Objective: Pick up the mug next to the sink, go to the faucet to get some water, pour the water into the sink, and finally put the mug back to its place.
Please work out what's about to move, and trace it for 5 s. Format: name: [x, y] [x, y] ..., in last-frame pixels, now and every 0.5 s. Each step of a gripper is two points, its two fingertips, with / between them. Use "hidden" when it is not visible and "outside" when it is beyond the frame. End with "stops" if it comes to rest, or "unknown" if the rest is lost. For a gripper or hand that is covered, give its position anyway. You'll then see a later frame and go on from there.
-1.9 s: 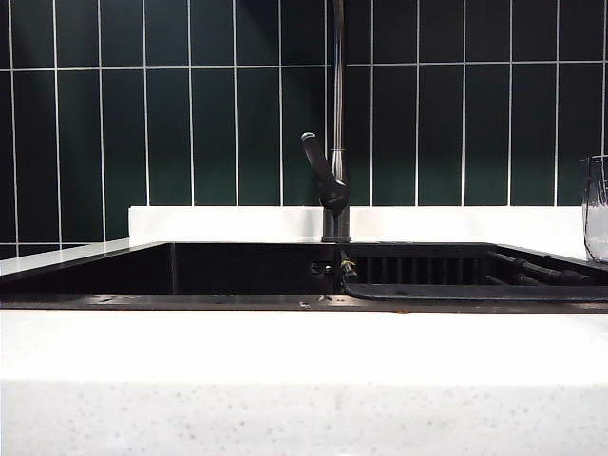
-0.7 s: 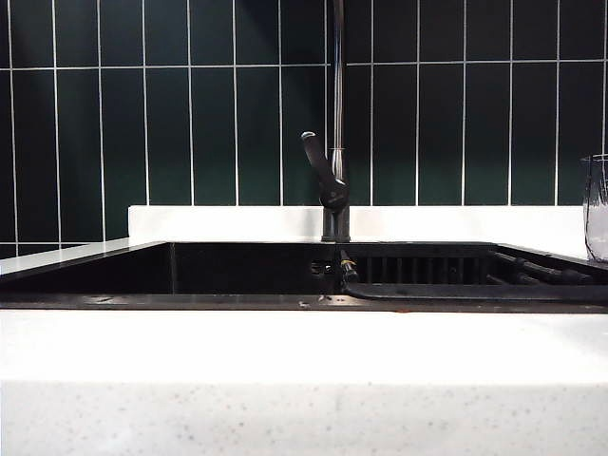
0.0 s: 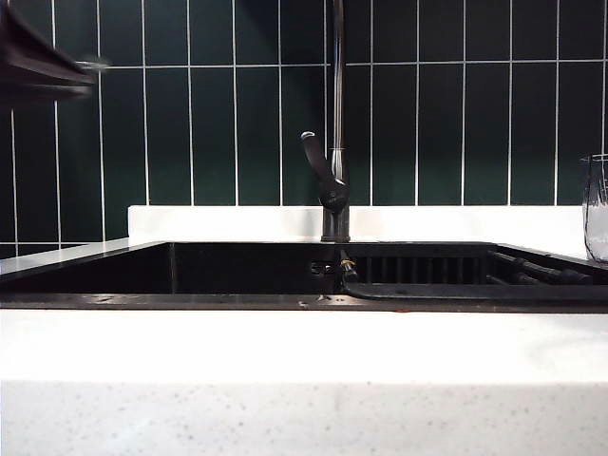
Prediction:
robot's left gripper: [76, 78]/[85, 69] [120, 72]/[127, 63] [122, 64]/[129, 55] stops

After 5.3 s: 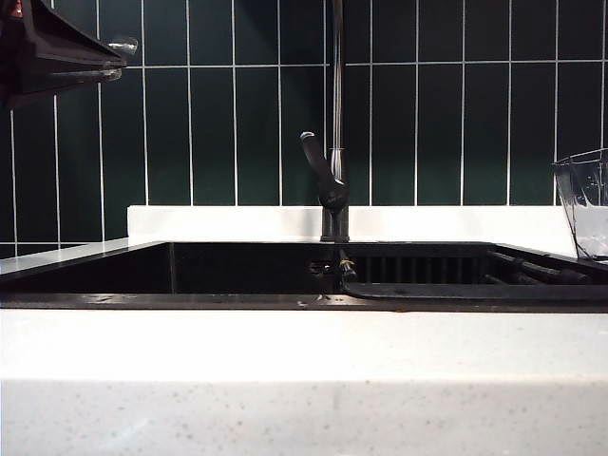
clear glass mug: [595, 204] [598, 206] [602, 208] [602, 208] [602, 208] [602, 208] [603, 207] [602, 185] [596, 142] [519, 98] [416, 53]
robot's left gripper: [121, 64]/[128, 56] [125, 62]/[131, 53] [125, 62]/[131, 53] [125, 62]/[131, 53] [124, 63]/[131, 53] [125, 77]/[132, 69] [127, 84]/[134, 75] [127, 84]/[134, 75] [127, 89]/[134, 81] [132, 81]/[139, 72] [144, 42]/[149, 32]
robot's right gripper: outside outside outside outside outside outside outside outside outside [521, 131]/[523, 132] [422, 77]/[423, 78]

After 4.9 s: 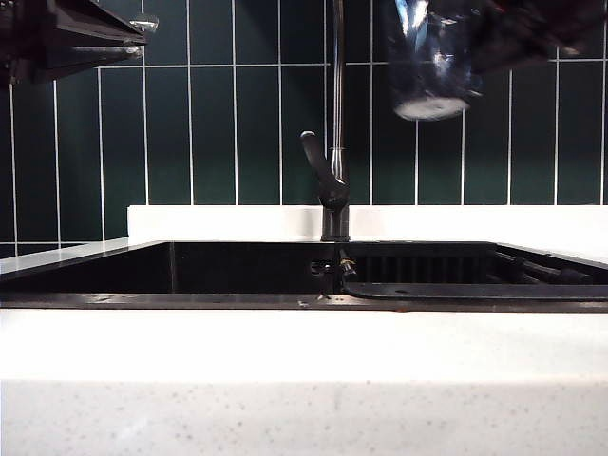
clear glass mug: [432, 52] [365, 49] [333, 27] [324, 21] [324, 21] [323, 22] [323, 25] [323, 26] [324, 31] stops
robot's left gripper: [142, 44]/[148, 34] [147, 53]/[153, 43] [150, 65]/[156, 56] [195, 93]/[199, 87] [242, 142]/[245, 137] [280, 148]/[282, 144] [298, 161]/[301, 155] [301, 156]/[305, 149] [318, 152]/[323, 145] [321, 151]/[323, 149] [324, 150]/[324, 149]
robot's right gripper: [441, 82]/[443, 83] [369, 81]/[371, 82] [338, 60]/[339, 62] [337, 50]/[339, 51] [337, 52]/[338, 53] [336, 53]/[338, 54] [334, 56]/[335, 57] [334, 56]/[335, 57] [334, 61]/[335, 62] stops

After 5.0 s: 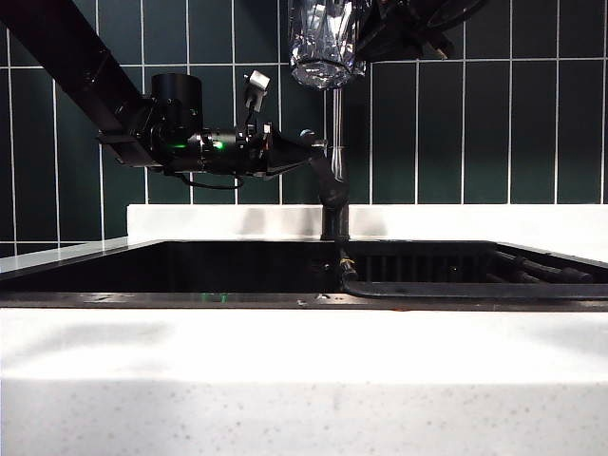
clear glass mug: [324, 33] [323, 35] [318, 41] [316, 38] [319, 40] stops
robot's left gripper: [324, 150]/[325, 149] [328, 150]/[329, 149] [339, 142]/[339, 142] [343, 142]/[344, 142] [342, 141]/[343, 141] [340, 148]/[340, 147] [339, 150]/[339, 150] [338, 151]/[338, 150] [330, 156]/[330, 156] [325, 157]/[325, 157] [324, 161]/[326, 159]

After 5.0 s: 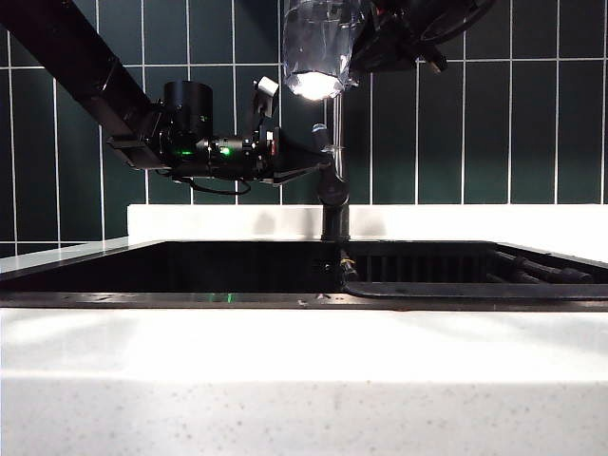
clear glass mug: [319, 45] [318, 45] [319, 46] [313, 47] [306, 50] [307, 53] [309, 58] [318, 58] [355, 52] [397, 62] [429, 92]
robot's left gripper: [324, 161]/[325, 160] [323, 162]/[328, 156] [324, 162]/[330, 153] [248, 190]/[264, 182] [261, 192]/[271, 184] [239, 162]/[243, 160] [184, 116]/[186, 115] [136, 43]/[141, 41] outside outside outside
robot's right gripper: [328, 71]/[330, 73] [328, 71]/[329, 73] [328, 72]/[329, 73] [326, 74]/[328, 76] [317, 78]/[319, 79] [314, 76]/[315, 78] [316, 81]/[318, 82] [317, 81]/[318, 83] [359, 75]/[361, 76] [402, 82]/[403, 83] [434, 104]/[436, 104]

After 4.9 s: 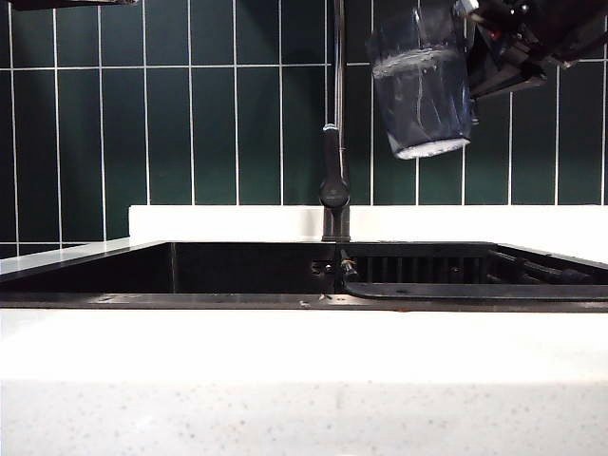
clear glass mug: [422, 83] [456, 126] [487, 158] [495, 173] [479, 207] [499, 203] [489, 185] [490, 166] [495, 151] [471, 149] [415, 142]
robot's right gripper: [430, 100]/[432, 101] [460, 132]/[461, 132] [480, 145]/[481, 145] [488, 151]/[488, 150] [442, 179]/[443, 178] [456, 176]/[456, 174] [446, 162]/[446, 160] [429, 132]/[428, 130] [435, 121]/[435, 119] [430, 116]/[429, 114] [405, 117]/[406, 115]

